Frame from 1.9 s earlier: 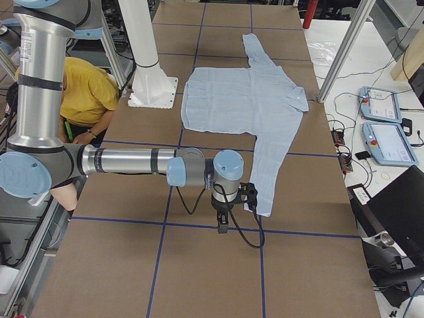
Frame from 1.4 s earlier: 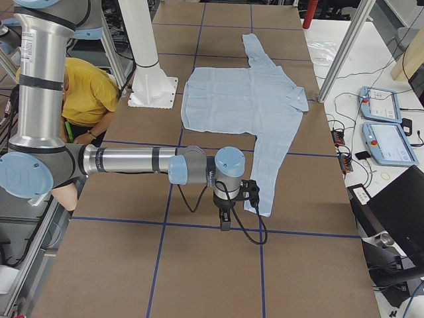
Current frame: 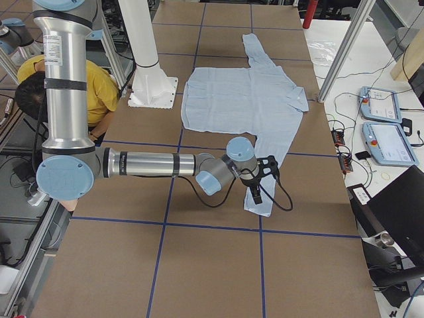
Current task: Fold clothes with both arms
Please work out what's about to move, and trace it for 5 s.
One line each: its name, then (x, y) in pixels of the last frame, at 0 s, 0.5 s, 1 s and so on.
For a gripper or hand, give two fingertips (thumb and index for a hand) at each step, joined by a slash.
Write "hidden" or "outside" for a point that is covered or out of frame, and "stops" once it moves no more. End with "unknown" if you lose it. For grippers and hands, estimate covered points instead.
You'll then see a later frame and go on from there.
light blue shirt: (247, 109) (247, 109) (247, 109) (247, 109) (247, 109) (247, 107) (246, 105) (245, 102) (244, 100) stops
robot's right gripper: (254, 180)/(260, 199) (251, 194)/(253, 212) (248, 197)/(249, 212) (250, 199)/(251, 213) (251, 201)/(252, 211) (255, 199)/(255, 200) (271, 171)/(271, 172) (282, 116)/(282, 117) (268, 86)/(268, 87) (258, 78)/(258, 78) (254, 74)/(255, 75)

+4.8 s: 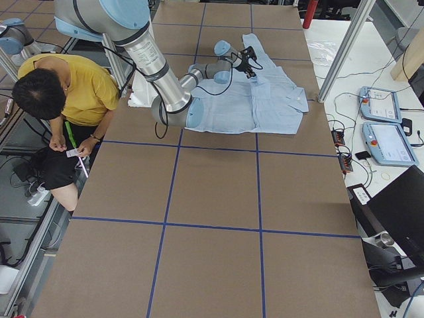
robot's left gripper: outside outside outside (255, 0)/(250, 6) (249, 18)/(246, 23) (244, 31)/(243, 33) (245, 34)/(244, 37) stops
robot's right gripper: (255, 75)/(255, 76) (254, 66)/(255, 71) (260, 67)/(262, 78) (275, 93)/(277, 106) (271, 128)/(275, 144) (262, 137)/(266, 154) stops

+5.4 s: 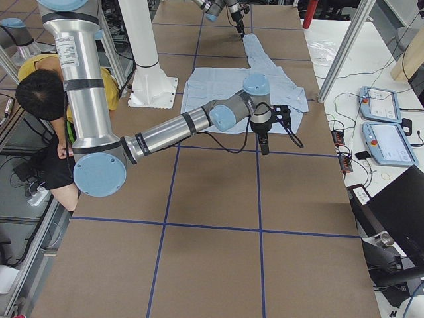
robot's left gripper: (244, 36)/(243, 39) (243, 38)/(243, 38) (248, 35)/(248, 35) (263, 34)/(263, 34) (267, 50)/(267, 50) (262, 69)/(262, 69) (253, 85)/(253, 85) (248, 93)/(247, 94) (245, 83)/(241, 87) (249, 63)/(243, 68) (257, 47)/(249, 53)
robot's right gripper: (262, 137)/(265, 154) (262, 136)/(265, 153) (262, 136)/(265, 153) (262, 135)/(265, 152) (262, 134)/(265, 152) (262, 134)/(265, 151) (262, 133)/(265, 151) (262, 133)/(265, 150) (257, 120)/(258, 137) (253, 101)/(254, 115) (264, 89)/(266, 99)

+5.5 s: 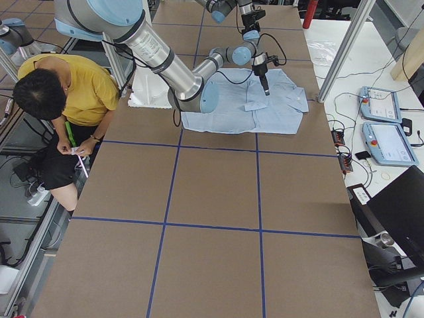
hand on the right: (76, 150)/(79, 156) (75, 150)/(78, 155) (75, 149)/(78, 155) (75, 149)/(78, 155) (76, 150)/(80, 156) (78, 151)/(81, 157) (78, 152)/(80, 158) (78, 152)/(77, 161) (78, 152)/(74, 164) (75, 154)/(73, 160) (75, 154)/(73, 161)
robot's left gripper: (257, 42)/(249, 48) (257, 42)/(249, 47) (257, 42)/(249, 47) (257, 42)/(249, 48) (256, 43)/(249, 48) (253, 41)/(248, 46) (233, 45)/(231, 49) (213, 59)/(212, 63) (205, 64)/(205, 68) (202, 66)/(202, 68) (197, 69)/(197, 71)
robot's right gripper: (266, 89)/(268, 95) (262, 96)/(265, 101) (259, 101)/(264, 105) (260, 107)/(266, 109) (269, 120)/(277, 122) (259, 108)/(266, 116) (236, 101)/(237, 113) (216, 101)/(213, 114) (212, 101)/(209, 114) stops

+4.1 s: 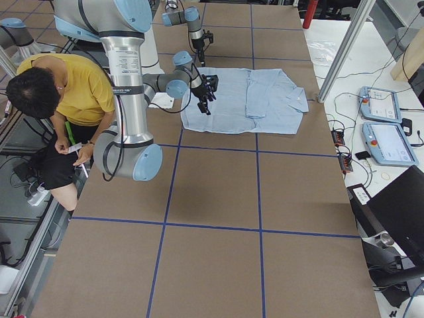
hand on the left: (69, 150)/(66, 154) (69, 150)/(66, 154) (68, 151)/(65, 155) (67, 152)/(64, 155) (67, 152)/(64, 156) (68, 152)/(65, 156) (68, 152)/(66, 156) (69, 152)/(66, 156) (69, 152)/(66, 156) (68, 151)/(65, 155) (62, 144)/(59, 148)
robot's left gripper: (205, 65)/(204, 68) (201, 67)/(200, 69) (197, 69)/(196, 71) (197, 69)/(196, 71) (197, 69)/(196, 71) (196, 70)/(196, 70) (196, 69)/(196, 69) (198, 69)/(198, 69) stops
robot's right gripper: (212, 102)/(209, 114) (212, 102)/(209, 115) (212, 102)/(209, 115) (212, 102)/(210, 114) (212, 102)/(210, 114) (211, 103)/(209, 115) (207, 106)/(204, 119) (197, 111)/(194, 123) (191, 121)/(189, 131) (189, 123)/(187, 132) (188, 125)/(187, 133)

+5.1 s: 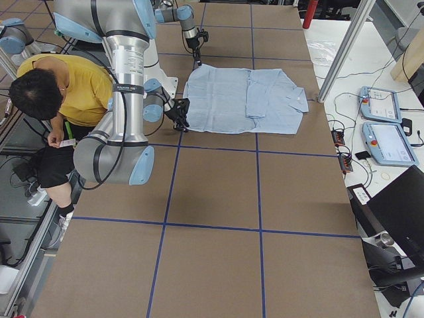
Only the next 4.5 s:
light blue shirt: (242, 101) (242, 101) (242, 101) (237, 98) (231, 95) (225, 92) (235, 95) (243, 98) stops
hand on the left: (61, 143)/(58, 147) (61, 142)/(58, 146) (59, 142)/(58, 146) (59, 144)/(57, 148) (60, 144)/(58, 148) (62, 144)/(58, 147) (59, 148)/(54, 153) (57, 152)/(52, 159) (64, 155)/(59, 160) (72, 158)/(66, 162)
hand on the right: outside outside (69, 140)/(71, 145) outside outside outside outside (80, 154)/(82, 160) stops
robot's left gripper: (200, 66)/(200, 66) (200, 66)/(200, 66) (200, 66)/(200, 67) (200, 65)/(200, 65) (190, 49)/(190, 49) (186, 38)/(186, 38) (216, 48)/(216, 48) (243, 46)/(243, 46) (258, 57)/(258, 57) (262, 62)/(262, 62)
robot's right gripper: (188, 126)/(187, 132) (189, 124)/(188, 129) (189, 125)/(189, 125) (190, 123)/(190, 123) (177, 105)/(177, 105) (178, 92)/(178, 92) (209, 88)/(209, 88) (235, 88)/(235, 88) (255, 105)/(255, 105) (263, 124)/(263, 124)

